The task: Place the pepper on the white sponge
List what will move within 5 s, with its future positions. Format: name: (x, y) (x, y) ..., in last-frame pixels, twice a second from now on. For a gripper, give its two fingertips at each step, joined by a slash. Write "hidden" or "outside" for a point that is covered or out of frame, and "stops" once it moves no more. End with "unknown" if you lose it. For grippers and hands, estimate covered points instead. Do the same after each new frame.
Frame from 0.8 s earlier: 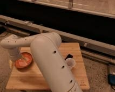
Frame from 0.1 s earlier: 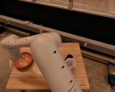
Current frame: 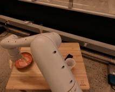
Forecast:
dark red pepper: hidden hidden hidden hidden hidden (44, 57) (44, 57) (44, 57) (44, 57) (44, 58) (41, 59)
robot's right gripper: (13, 70)/(25, 62) (13, 70)/(25, 62) (13, 70)/(25, 62) (13, 70)/(25, 62) (22, 66)/(33, 60) (31, 63)/(42, 58) (36, 62)/(46, 57) (37, 61)/(47, 56) (38, 60)/(47, 55) (40, 60)/(45, 57) (41, 58)/(41, 58)

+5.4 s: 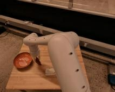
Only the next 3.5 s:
dark red pepper: (38, 61) (41, 65) (45, 68) (47, 70) (48, 71) (50, 71) stops
robot's right gripper: (37, 61)/(38, 60) (41, 66)/(41, 66) (46, 68)/(46, 68) (46, 70)/(47, 70) (47, 71)/(50, 70) (44, 72)/(55, 69) (43, 72)/(55, 69) (42, 71)/(55, 67)

